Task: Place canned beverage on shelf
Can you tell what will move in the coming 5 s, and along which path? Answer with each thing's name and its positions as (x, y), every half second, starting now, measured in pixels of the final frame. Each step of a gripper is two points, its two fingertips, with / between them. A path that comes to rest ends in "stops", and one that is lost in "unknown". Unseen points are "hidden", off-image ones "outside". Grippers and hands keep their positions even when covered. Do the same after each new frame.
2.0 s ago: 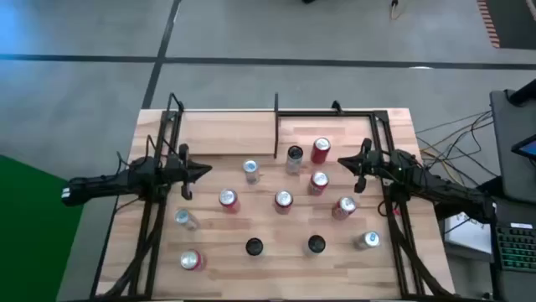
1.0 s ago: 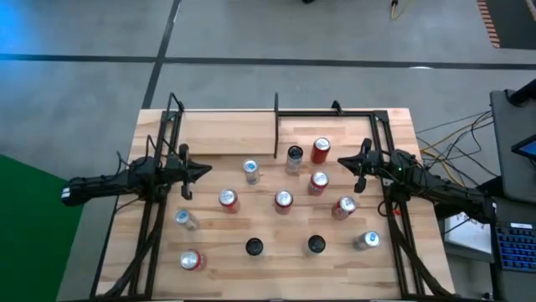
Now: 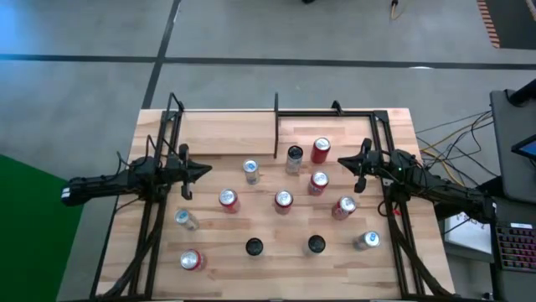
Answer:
robot's left gripper: (212, 168)/(212, 168) (212, 168)/(212, 168) (208, 163)/(208, 163) (193, 153)/(193, 153) (195, 149)/(195, 149) (224, 152)/(224, 152) (226, 153)/(226, 153) (231, 153)/(231, 153) stops
robot's right gripper: (335, 163)/(335, 163) (335, 163)/(335, 163) (335, 162)/(335, 162) (337, 150)/(337, 150) (331, 142)/(331, 142) (326, 139)/(326, 139) (325, 139)/(325, 139) (312, 138)/(312, 138) (300, 138)/(300, 138) (303, 150)/(303, 150) (298, 157)/(300, 149)

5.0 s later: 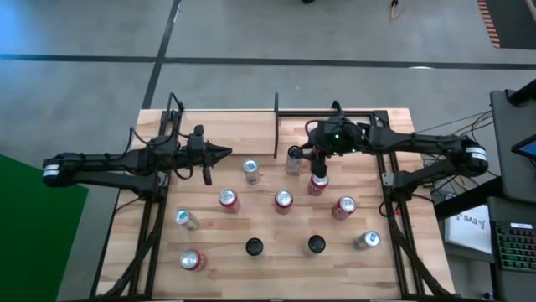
silver can with black top: (294, 160) (294, 160) (294, 160) (294, 160) (294, 160) (294, 160) (294, 159) (294, 157) (293, 152) (291, 149) (287, 147)
robot's right gripper: (298, 157)/(300, 149) (297, 162)/(299, 143) (294, 163)/(296, 144) (291, 162)/(296, 144) (291, 161)/(296, 144) (292, 161)/(297, 145) (292, 160)/(295, 149) (292, 158)/(295, 147) (291, 153)/(294, 140) (290, 149)/(292, 137) (287, 147)/(289, 134)

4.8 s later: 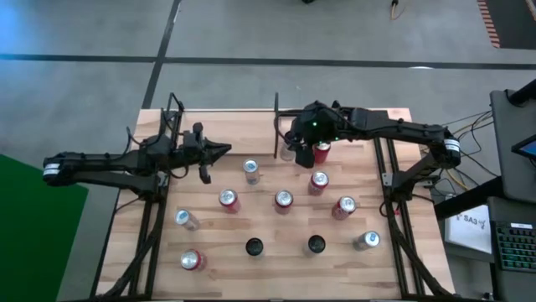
silver can with black top: (290, 147) (283, 147) (271, 138) (262, 134) (253, 131) (249, 129) (250, 130) stops
robot's left gripper: (231, 146)/(231, 146) (230, 145)/(230, 145) (226, 141)/(226, 141) (217, 140)/(217, 140) (212, 145)/(212, 145) (213, 145)/(213, 145) stops
robot's right gripper: (289, 148)/(291, 135) (284, 147)/(286, 134) (273, 139)/(275, 126) (251, 137)/(253, 123) (247, 131)/(249, 117) (249, 125)/(251, 113) (249, 128)/(251, 116) (252, 133)/(254, 121) stops

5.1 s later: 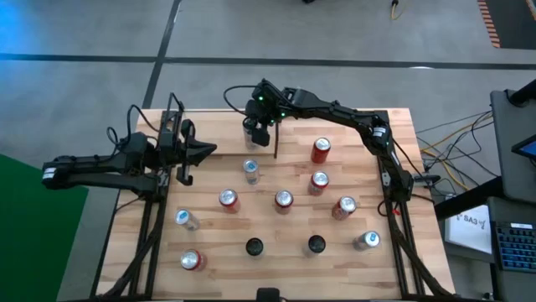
robot's left gripper: (217, 146)/(217, 146) (219, 147)/(219, 147) (222, 151)/(222, 151) (223, 152)/(223, 152) (223, 139)/(223, 139) (223, 135)/(223, 135) (223, 135)/(223, 135) (223, 135)/(223, 135) (227, 137)/(227, 137) (241, 142)/(241, 142) (255, 140)/(255, 140)
robot's right gripper: (248, 133)/(250, 118) (245, 124)/(247, 109) (253, 128)/(254, 114) (267, 124)/(268, 121) (265, 120)/(265, 120) (261, 121)/(261, 121) (257, 123)/(257, 123) (252, 123)/(252, 123) (259, 120)/(259, 120) (268, 116)/(268, 116) (271, 119)/(271, 119)

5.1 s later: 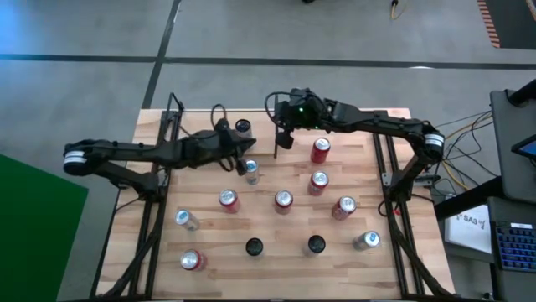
silver can with black top: (245, 135) (245, 134) (244, 133) (243, 133) (243, 133) (242, 133) (242, 132) (243, 128) (243, 124) stops
robot's left gripper: (256, 140)/(256, 140) (250, 134)/(250, 134) (248, 132)/(248, 132) (245, 133)/(245, 133) (245, 136)/(245, 136) (240, 143)/(240, 143) (242, 136)/(242, 136) (244, 132)/(244, 132) (244, 126)/(244, 126) (246, 136)/(246, 136) (245, 128)/(245, 128)
robot's right gripper: (273, 119)/(273, 119) (273, 118)/(273, 118) (273, 118)/(273, 118) (273, 118)/(273, 118) (275, 119)/(275, 119) (287, 120)/(287, 120) (294, 122)/(294, 122) stops

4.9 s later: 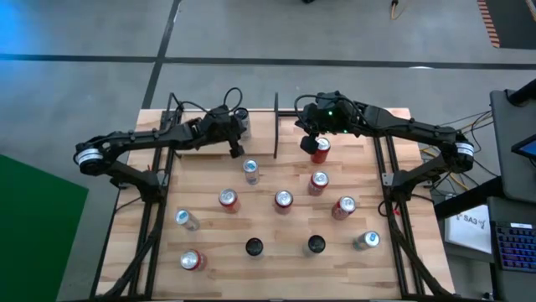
silver can with black top: (242, 124) (241, 120) (240, 118) (240, 117) (240, 116) (240, 115) stops
robot's left gripper: (245, 129)/(245, 129) (243, 122)/(243, 122) (242, 131)/(242, 131) (242, 124)/(242, 124) (243, 116)/(243, 116) (244, 113)/(244, 113) (239, 126)/(239, 126) (247, 118)/(247, 118) (246, 112)/(246, 112) (245, 114)/(245, 114) (240, 123)/(240, 123)

